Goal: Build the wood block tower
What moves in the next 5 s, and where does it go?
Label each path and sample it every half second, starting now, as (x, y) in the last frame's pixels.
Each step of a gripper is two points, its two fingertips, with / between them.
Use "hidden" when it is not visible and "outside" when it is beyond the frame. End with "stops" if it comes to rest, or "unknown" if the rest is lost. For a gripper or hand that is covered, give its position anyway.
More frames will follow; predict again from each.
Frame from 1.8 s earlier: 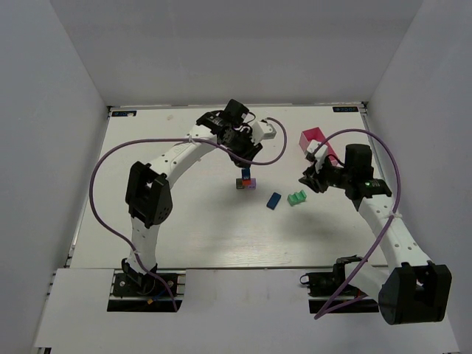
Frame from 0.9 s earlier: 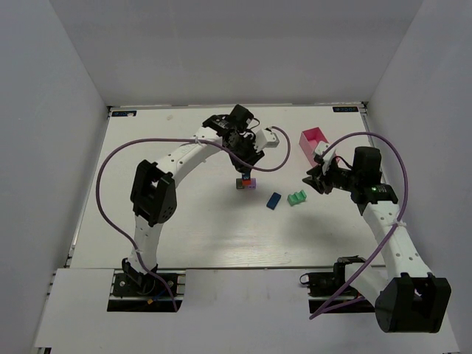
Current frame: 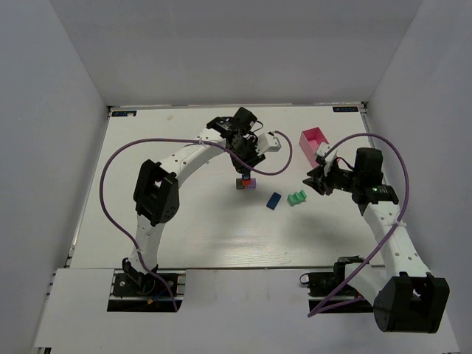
robot's left gripper: (246, 166)/(248, 174) (247, 162)/(249, 170) (247, 166)/(249, 173) (247, 167)/(249, 175) (247, 167)/(249, 175) (246, 163)/(249, 177) (245, 158)/(250, 177) (239, 159)/(244, 180) (208, 156)/(227, 174) (195, 177)/(217, 187) (194, 176)/(216, 186)
robot's right gripper: (303, 180)/(307, 173) (302, 181)/(306, 174) (302, 182)/(306, 176) (304, 182)/(308, 175) (304, 182)/(308, 175) (304, 182)/(308, 175) (304, 183)/(308, 175) (303, 185)/(309, 173) (303, 198)/(306, 182) (303, 195)/(303, 179) (299, 200)/(296, 184)

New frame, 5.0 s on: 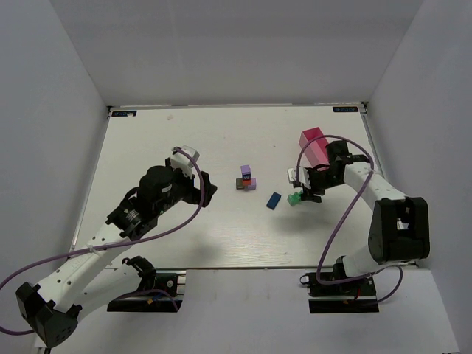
green notched block: (297, 198) (297, 198) (292, 191) (284, 180) (271, 171) (249, 165) (245, 164) stops
robot's right gripper: (299, 200)/(296, 183) (299, 202)/(296, 188) (297, 200)/(295, 194) (297, 192)/(295, 184) (266, 168)/(265, 159) (247, 168)/(247, 160) (244, 167)/(244, 159) (246, 170)/(246, 162) stops

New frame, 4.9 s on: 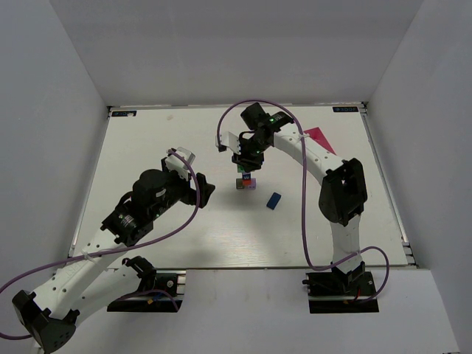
robot's left gripper: (192, 174)/(214, 185) (192, 174)/(214, 185) (192, 174)/(214, 185) (192, 174)/(214, 185) (192, 174)/(214, 185) (192, 174)/(214, 185) (191, 174)/(213, 184) (193, 174)/(215, 185) (211, 183)/(211, 183) (210, 181)/(222, 188) (241, 195)/(251, 206)
robot's right gripper: (246, 171)/(246, 163) (246, 171)/(246, 164) (245, 172)/(245, 164) (246, 174)/(245, 162) (246, 178)/(245, 158) (246, 178)/(245, 157) (249, 177)/(249, 155) (268, 180)/(272, 156) (284, 191)/(284, 189) (280, 201)/(276, 188) (300, 162)/(300, 162)

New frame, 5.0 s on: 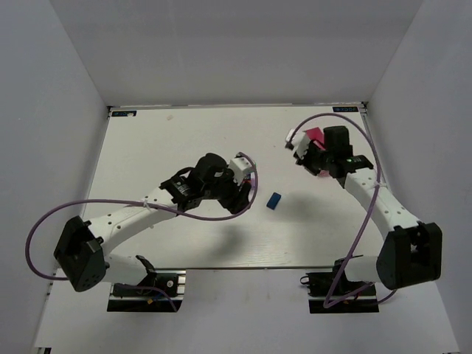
robot's left gripper: (241, 195)/(251, 206) (269, 201)/(282, 212) (271, 197)/(285, 206) (270, 195)/(282, 203) (267, 192)/(278, 199) (268, 197)/(278, 203) (271, 200)/(278, 205) (276, 183)/(282, 190) (256, 147)/(262, 155) (249, 159)/(252, 167) (248, 154)/(250, 163)
robot's right gripper: (300, 161)/(300, 161) (314, 144)/(314, 143) (318, 144)/(319, 143) (319, 146)/(319, 145) (319, 145)/(320, 145) (321, 147)/(322, 146) (313, 151)/(328, 142) (314, 154)/(331, 144) (317, 156)/(329, 148) (315, 161)/(326, 152) (314, 161)/(326, 152)

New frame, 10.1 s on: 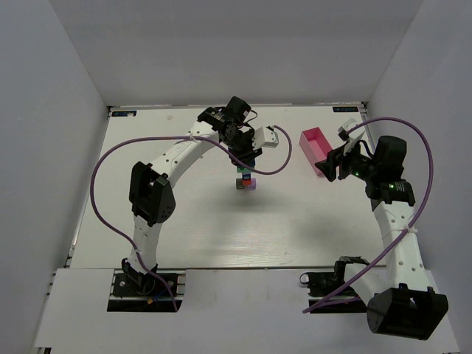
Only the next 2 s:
robot's left gripper: (247, 159)/(248, 166) (247, 159)/(247, 167) (246, 158)/(248, 169) (245, 150)/(248, 171) (239, 132)/(247, 156)

